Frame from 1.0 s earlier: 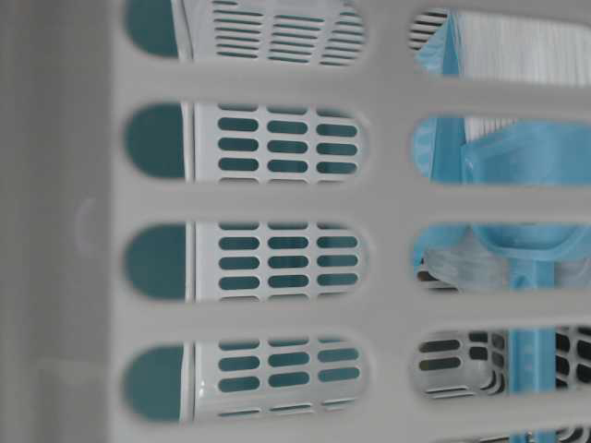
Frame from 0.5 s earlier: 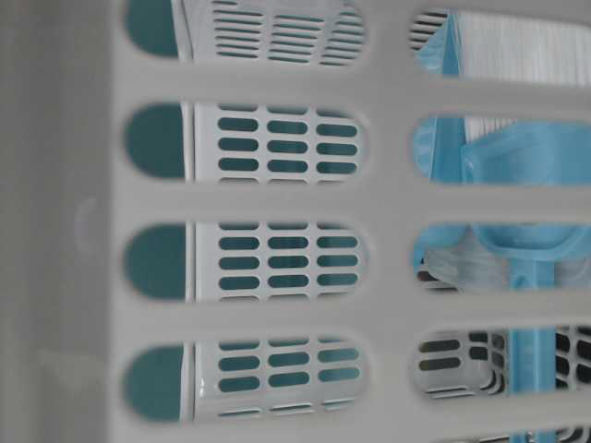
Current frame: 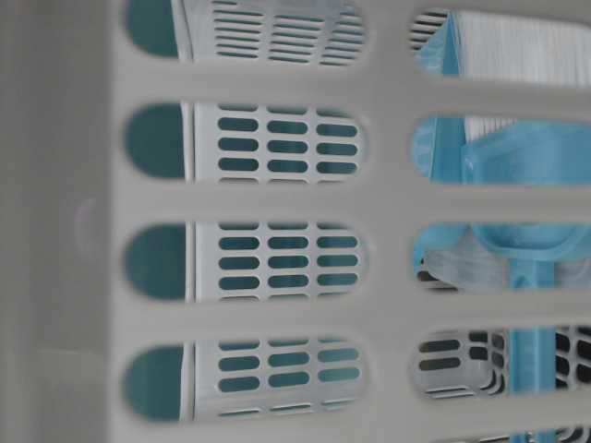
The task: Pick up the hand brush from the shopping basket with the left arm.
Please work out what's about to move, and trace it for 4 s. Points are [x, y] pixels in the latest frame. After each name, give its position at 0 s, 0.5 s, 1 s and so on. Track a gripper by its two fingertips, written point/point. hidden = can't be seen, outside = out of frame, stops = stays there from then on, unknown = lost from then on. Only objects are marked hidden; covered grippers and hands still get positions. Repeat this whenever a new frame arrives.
blue hand brush with dustpan: [528, 196] [528, 196] [528, 196] [529, 196] [512, 193] [466, 186] hidden hidden hidden
black robot gripper: outside [289, 297]/[293, 316] [495, 366]/[490, 345] [568, 379]/[565, 347] [584, 379]/[582, 348] [570, 382]/[563, 361] outside outside outside

